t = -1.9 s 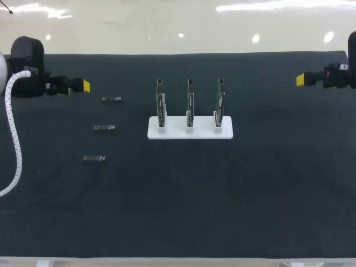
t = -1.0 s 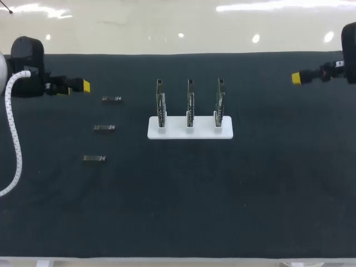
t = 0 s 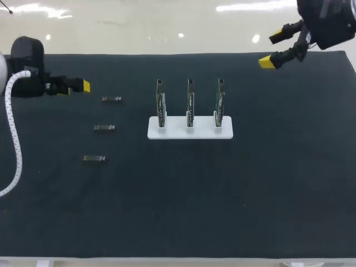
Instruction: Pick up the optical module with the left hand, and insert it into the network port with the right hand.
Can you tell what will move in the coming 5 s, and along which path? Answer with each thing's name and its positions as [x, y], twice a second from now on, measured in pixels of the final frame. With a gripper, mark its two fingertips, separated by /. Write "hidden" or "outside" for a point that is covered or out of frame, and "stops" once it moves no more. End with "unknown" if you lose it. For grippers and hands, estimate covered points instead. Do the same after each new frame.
robot's left gripper: [65, 92]/[91, 89] [65, 92]/[91, 89] [65, 92]/[91, 89] [66, 93]/[91, 94] [54, 101]/[72, 117] [67, 116]/[73, 144] [77, 129]/[75, 157] [84, 135]/[82, 162] [87, 141]/[82, 167] [87, 145]/[82, 172] [88, 149]/[83, 176]
robot's right gripper: [262, 64]/[272, 42] [252, 68]/[253, 47] stops

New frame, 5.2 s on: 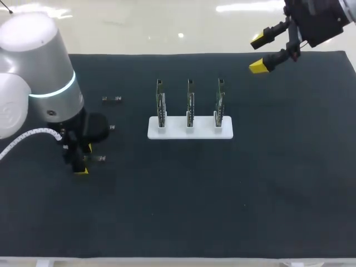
small metal optical module: [95, 159] [95, 159] [98, 146] [95, 105] [89, 79] [88, 70] [104, 65] [125, 59] [145, 54] [169, 57] [175, 60]
robot's left gripper: [88, 149]/[84, 176] [88, 155]/[85, 169] [91, 146]/[90, 157] [87, 110]/[90, 119] [83, 84]/[82, 93] [86, 75]/[83, 84] [88, 73]/[85, 82] [121, 55]/[117, 66] [149, 58]/[145, 68] [174, 61]/[172, 72] [179, 64]/[177, 74]

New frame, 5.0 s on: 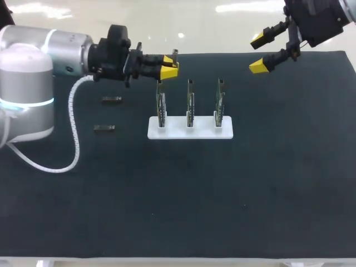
robot's left gripper: [179, 64]/[177, 74] [178, 63]/[176, 74] [178, 63]/[176, 74] [178, 63]/[176, 74] [178, 63]/[176, 74] [178, 63]/[176, 74] [178, 63]/[176, 74] [178, 63]/[176, 74] [178, 63]/[176, 74] [178, 63]/[176, 74] [180, 57]/[175, 81]
robot's right gripper: [252, 69]/[254, 47] [252, 69]/[254, 47] [244, 63]/[242, 40] [206, 47]/[208, 25] [182, 55]/[186, 32] [176, 65]/[180, 41] [172, 65]/[175, 45] [171, 61]/[172, 51] [171, 60]/[173, 51] stops

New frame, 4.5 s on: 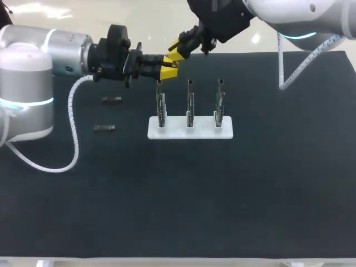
small metal optical module: [175, 60] [175, 60] [173, 60] [168, 61] [164, 62] [161, 61] [159, 61] [157, 67] [159, 72] [160, 73] [160, 75]
robot's left gripper: [178, 63]/[176, 74] [180, 57]/[175, 81] [161, 51]/[156, 74] [124, 48]/[118, 72] [101, 50]/[94, 74] stops
robot's right gripper: [171, 57]/[172, 53] [171, 57]/[171, 53] [170, 57]/[171, 53] [169, 57]/[169, 53] [160, 59]/[160, 55] [158, 57]/[158, 54] [154, 57]/[155, 53] [153, 64]/[153, 61] [155, 67]/[155, 63] [156, 68]/[156, 64] [156, 70]/[157, 66]

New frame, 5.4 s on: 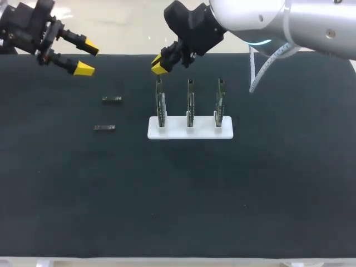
small metal optical module: [159, 77] [160, 77] [160, 77] [160, 77] [159, 79] [159, 84] stops
robot's right gripper: [155, 71]/[155, 67] [153, 71]/[154, 59] [154, 64]/[155, 59] [158, 65]/[158, 65] [158, 69]/[158, 68] [157, 73]/[157, 73] [156, 76]/[156, 76] [156, 78]/[156, 77] [156, 77]/[156, 77] [163, 62]/[163, 62] [203, 48]/[203, 48]

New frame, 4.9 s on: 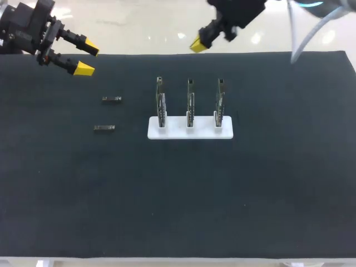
robot's left gripper: [98, 50]/[92, 74] [98, 50]/[92, 74] [98, 50]/[92, 74] [98, 50]/[92, 74] [98, 50]/[92, 74] [93, 65]/[89, 87] [93, 85]/[90, 106] [92, 96]/[88, 118] [95, 104]/[91, 125] [96, 110]/[92, 132] [100, 113]/[96, 135]
robot's right gripper: [194, 50]/[194, 50] [243, 44]/[243, 44] [263, 49]/[263, 48] [265, 55]/[262, 44] [267, 61]/[261, 38] stops

